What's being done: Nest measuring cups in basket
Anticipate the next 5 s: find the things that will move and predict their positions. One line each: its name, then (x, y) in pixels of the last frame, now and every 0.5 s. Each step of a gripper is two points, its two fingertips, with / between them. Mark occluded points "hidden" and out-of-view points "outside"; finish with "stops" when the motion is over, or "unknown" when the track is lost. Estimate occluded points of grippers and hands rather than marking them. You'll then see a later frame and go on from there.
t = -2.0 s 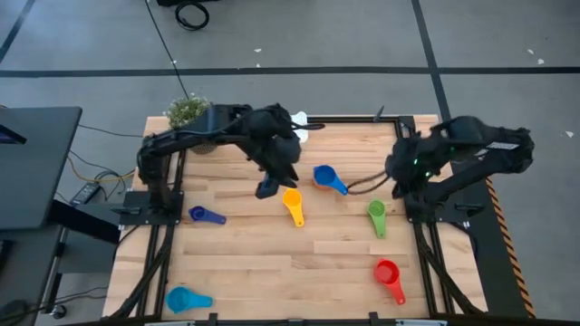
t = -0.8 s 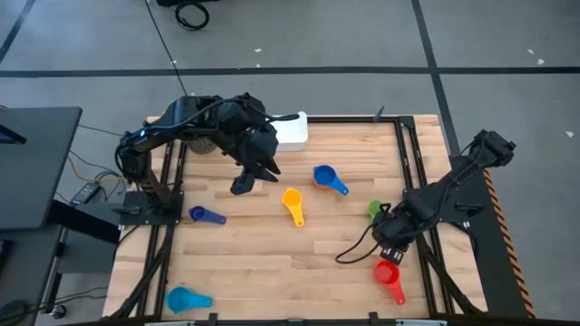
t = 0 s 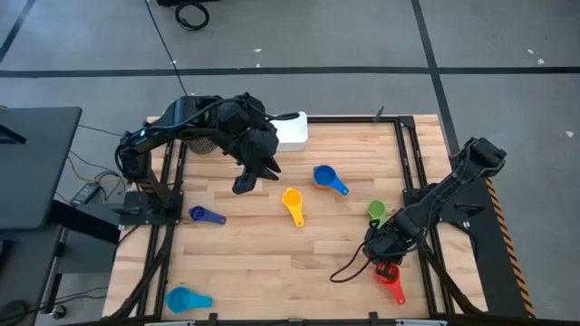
red measuring cup: (389, 278) (389, 278) (389, 278) (392, 269) (389, 235) (367, 198) (349, 182) (339, 170) (342, 167) stops
robot's left gripper: (279, 172)/(277, 179) (279, 172)/(277, 179) (279, 172)/(277, 179) (279, 172)/(277, 179) (278, 171)/(276, 178) (272, 164)/(272, 171) (275, 160)/(276, 167) (287, 169)/(288, 175) (306, 170)/(308, 176) (303, 165)/(305, 170) (303, 167)/(306, 170)
robot's right gripper: (392, 264)/(393, 263) (390, 264)/(392, 257) (391, 266)/(393, 259) (394, 257)/(394, 257) (386, 218)/(386, 218) (367, 180)/(367, 180) (348, 167)/(348, 167) (338, 155)/(338, 155) (340, 152)/(340, 152) stops

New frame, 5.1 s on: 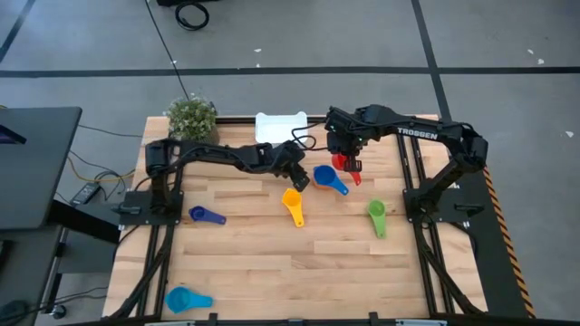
red measuring cup: (344, 166) (346, 167) (346, 167) (346, 169) (345, 172) (340, 172) (336, 172) (338, 174) (338, 175) stops
robot's left gripper: (303, 168)/(307, 172) (307, 171)/(310, 174) (313, 175)/(316, 179) (314, 173)/(317, 177) (304, 173)/(307, 177) (298, 186)/(300, 190) (293, 195)/(296, 200) (271, 207)/(274, 211) stops
robot's right gripper: (343, 152)/(343, 152) (343, 153)/(343, 153) (343, 154)/(343, 153) (341, 160)/(341, 159) (339, 160)/(339, 159) (332, 161)/(332, 161) (331, 163)/(331, 163) stops

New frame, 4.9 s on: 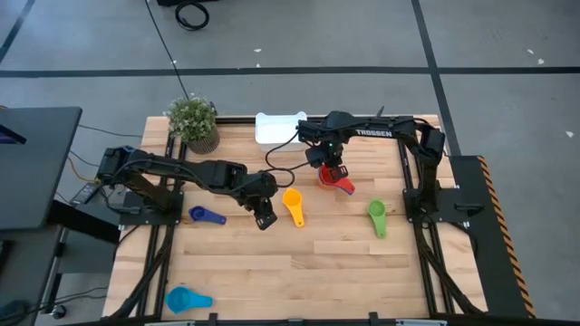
robot's left gripper: (269, 208)/(272, 213) (269, 208)/(272, 213) (262, 204)/(264, 209) (240, 210)/(241, 215) (201, 236)/(200, 243) (186, 257)/(185, 264) (176, 275)/(175, 282) (177, 287)/(176, 294) (184, 285)/(182, 293) (187, 289)/(185, 296) (189, 287)/(188, 294)
robot's right gripper: (329, 167)/(329, 165) (329, 169)/(328, 166) (328, 172)/(326, 169) (307, 168)/(306, 164) (306, 184)/(305, 180) (327, 221)/(324, 217) (326, 216)/(324, 213) stops

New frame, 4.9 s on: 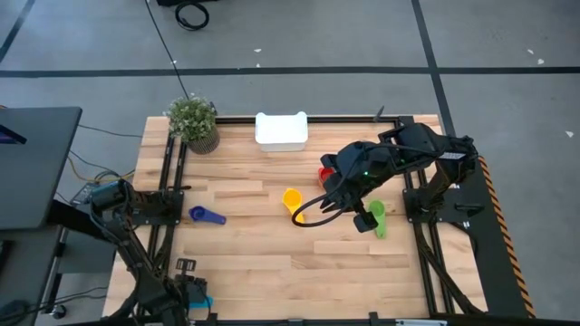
red measuring cup: (334, 178) (334, 178) (334, 178) (334, 178) (334, 178) (334, 178) (334, 178) (334, 179) (333, 180) (326, 181) (323, 181)
teal measuring cup: (188, 300) (195, 291) (206, 252) (233, 207) (263, 175) (295, 166) (324, 163) (332, 165) (331, 173) (327, 176) (325, 177)
robot's left gripper: (189, 289)/(187, 296) (191, 285)/(191, 286) (198, 249)/(198, 250) (230, 199)/(230, 199) (260, 163)/(260, 163) (306, 158)/(306, 158) (326, 155)/(326, 155) (337, 158)/(337, 158) (334, 167)/(334, 167) (323, 171)/(323, 171) (328, 160)/(325, 165)
robot's right gripper: (325, 214)/(323, 210) (319, 198)/(318, 195) (339, 154)/(339, 152) (351, 137)/(351, 136) (353, 121)/(353, 120) (361, 114)/(361, 114) (381, 119)/(381, 118) (378, 128)/(378, 127) stops

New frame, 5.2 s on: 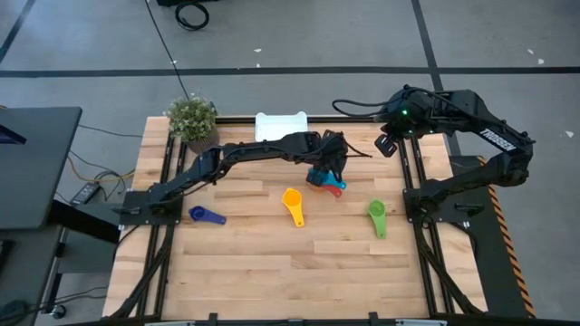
robot's left gripper: (333, 157)/(331, 162) (319, 143)/(319, 150) (300, 150)/(300, 155) (295, 147)/(295, 153) (293, 141)/(293, 146) (292, 141)/(293, 146) (278, 144)/(279, 149) (260, 134)/(262, 140) (254, 139)/(258, 143) (257, 160)/(260, 164) (259, 167)/(259, 168)
robot's right gripper: (381, 130)/(381, 129) (377, 136)/(377, 135) (355, 160)/(356, 159) (351, 168)/(351, 168) (340, 173)/(340, 173) (325, 188)/(326, 188) (335, 177)/(335, 177) (351, 166)/(351, 165) (348, 158)/(348, 158) (349, 142)/(349, 142) (349, 139)/(349, 139)

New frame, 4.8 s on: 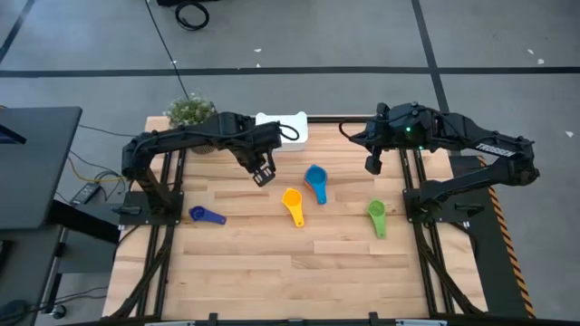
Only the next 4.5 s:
yellow measuring cup: (294, 205) (294, 205) (294, 205) (294, 205) (294, 205) (294, 205) (297, 207) (310, 193) (313, 180) (318, 181)
robot's left gripper: (258, 166)/(258, 166) (259, 176)/(262, 179) (281, 182)/(286, 184) (282, 187)/(288, 189) (283, 190)/(288, 192) (283, 192)/(288, 195) (289, 196)/(290, 196) (308, 181)/(308, 181) (307, 169)/(307, 169) (312, 171)/(313, 171)
robot's right gripper: (349, 139)/(349, 139) (349, 140)/(349, 139) (350, 140)/(350, 140) (360, 135)/(360, 134) (368, 131)/(368, 131) stops

